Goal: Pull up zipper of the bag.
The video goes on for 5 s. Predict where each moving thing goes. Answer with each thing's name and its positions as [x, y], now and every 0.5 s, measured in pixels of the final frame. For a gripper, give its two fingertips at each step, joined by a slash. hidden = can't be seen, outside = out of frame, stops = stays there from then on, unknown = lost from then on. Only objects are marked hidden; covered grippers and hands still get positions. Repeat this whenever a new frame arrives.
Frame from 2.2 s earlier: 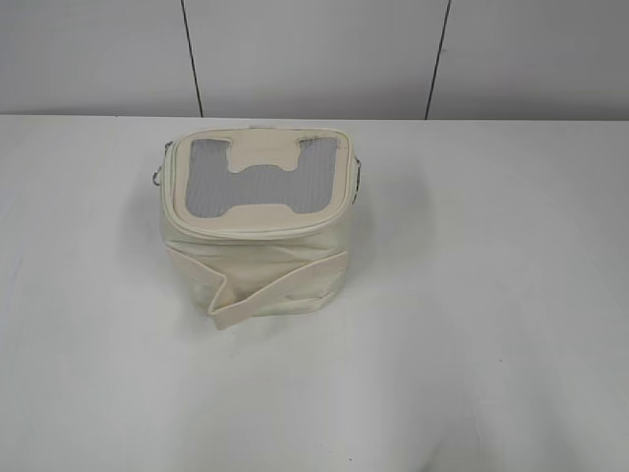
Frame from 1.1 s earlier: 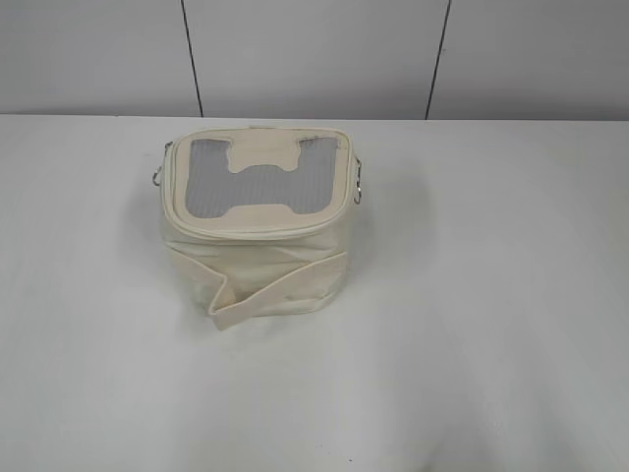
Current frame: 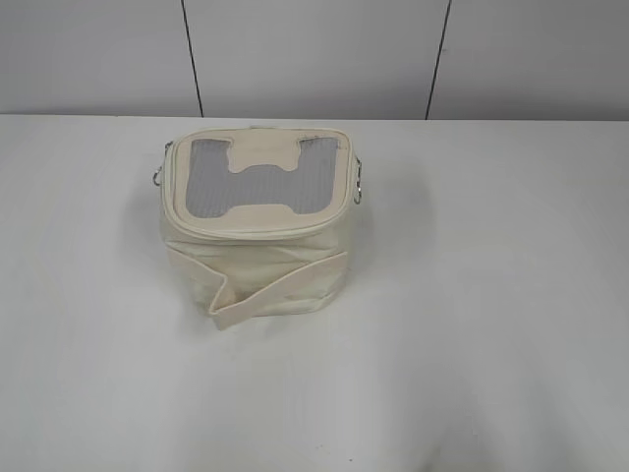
metal ring zipper pull: [160, 169] [160, 169] [160, 169] [160, 169] [160, 168] [160, 166] [159, 166] [159, 166] [158, 167] [151, 170] [145, 173]
robot's left gripper: outside outside outside outside outside outside [104, 177]/[128, 194] [125, 170]/[146, 195] [138, 165]/[157, 187] [156, 165]/[170, 183] [151, 173]/[151, 174]
robot's right gripper: outside outside [365, 42]/[386, 28] [226, 109]/[242, 98] [227, 145]/[229, 143] stops

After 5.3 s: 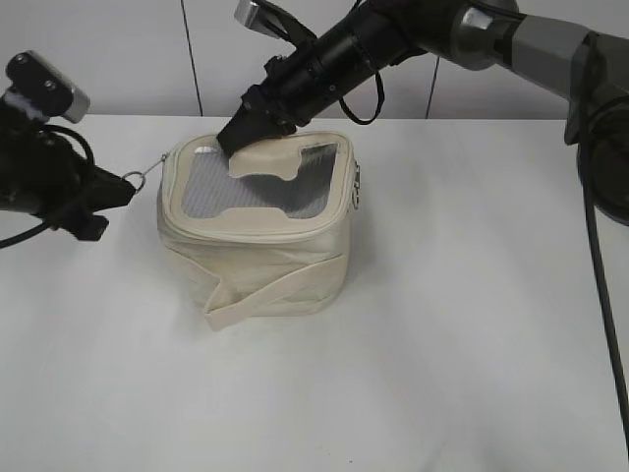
metal ring zipper pull: [142, 175] [154, 233] [230, 270] [272, 271] [271, 271] [270, 271] [270, 271] [274, 267] stops
robot's left gripper: [122, 193]/[122, 193] [113, 264]/[114, 264] [262, 305]/[263, 306] [260, 260]/[292, 292] [147, 124]/[172, 130] [297, 95]/[308, 107] [299, 126]/[309, 139] [299, 147]/[300, 149] stops
robot's right gripper: [228, 145]/[230, 145] [226, 143]/[228, 144] [224, 143]/[226, 143] [246, 119]/[269, 122] [390, 75]/[404, 83] [417, 170]/[446, 170] [397, 201]/[425, 201] [380, 200]/[405, 195] [348, 213]/[373, 205] [345, 193]/[371, 184] [344, 210]/[367, 202]

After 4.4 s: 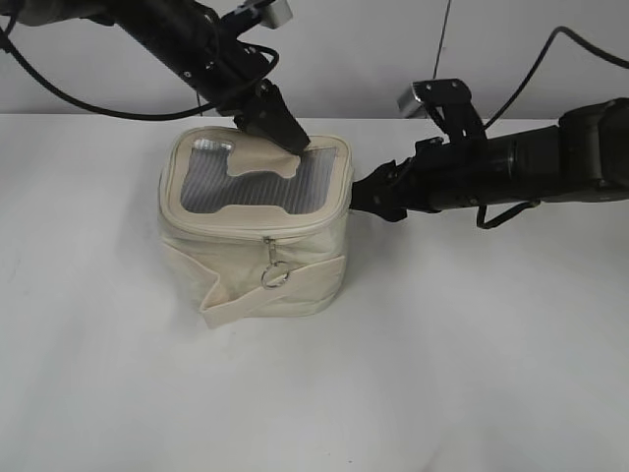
metal ring zipper pull: [274, 266] [274, 266] [274, 266] [278, 268] [289, 264] [289, 257] [274, 264] stops
metal ring zipper pull: [352, 191] [353, 192] [362, 195] [370, 221] [325, 254] [299, 255] [279, 265] [288, 263] stops
robot's left gripper: [300, 146]/[301, 148] [300, 146]/[301, 148] [300, 146]/[301, 147] [301, 145]/[303, 146] [312, 142]/[314, 142] [312, 141]/[317, 141] [286, 84]/[303, 83] [83, 70]/[117, 76] outside stops
robot's right gripper: [345, 196]/[371, 186] [345, 209]/[368, 200] [350, 206]/[350, 206] [378, 246]/[378, 246] [323, 313]/[324, 313] [256, 305]/[262, 304] [361, 341]/[402, 331] outside outside stops

